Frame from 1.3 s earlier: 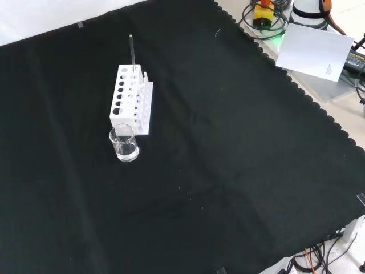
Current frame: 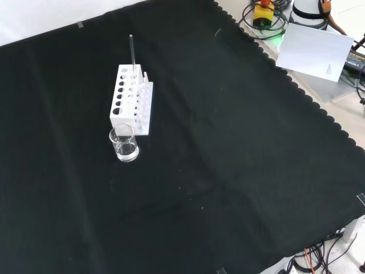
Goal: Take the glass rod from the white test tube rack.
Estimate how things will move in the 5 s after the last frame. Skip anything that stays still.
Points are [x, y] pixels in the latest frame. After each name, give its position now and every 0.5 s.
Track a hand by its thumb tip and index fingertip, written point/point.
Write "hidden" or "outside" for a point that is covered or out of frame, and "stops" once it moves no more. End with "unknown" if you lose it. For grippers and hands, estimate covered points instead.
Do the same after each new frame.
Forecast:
five-fingered robot hand: outside outside outside [144, 10]/[103, 0] [135, 13]/[98, 6] [137, 24]/[104, 22] [140, 32]/[108, 31] [142, 41]/[112, 41] [144, 49]/[115, 51] [143, 48]/[120, 49] [142, 46]/[124, 47]

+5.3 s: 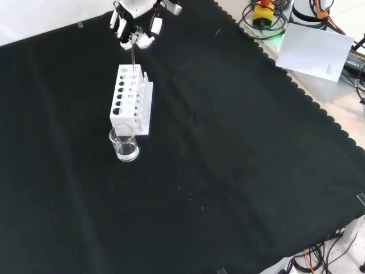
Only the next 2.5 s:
glass rod: [133, 62] [134, 60] [131, 53] [131, 47] [131, 39] [132, 31]
five-fingered robot hand: [141, 45]/[127, 46] [139, 45]/[129, 45] [135, 36]/[124, 36] [135, 30]/[124, 30] [138, 16]/[127, 15] [141, 2]/[129, 1]

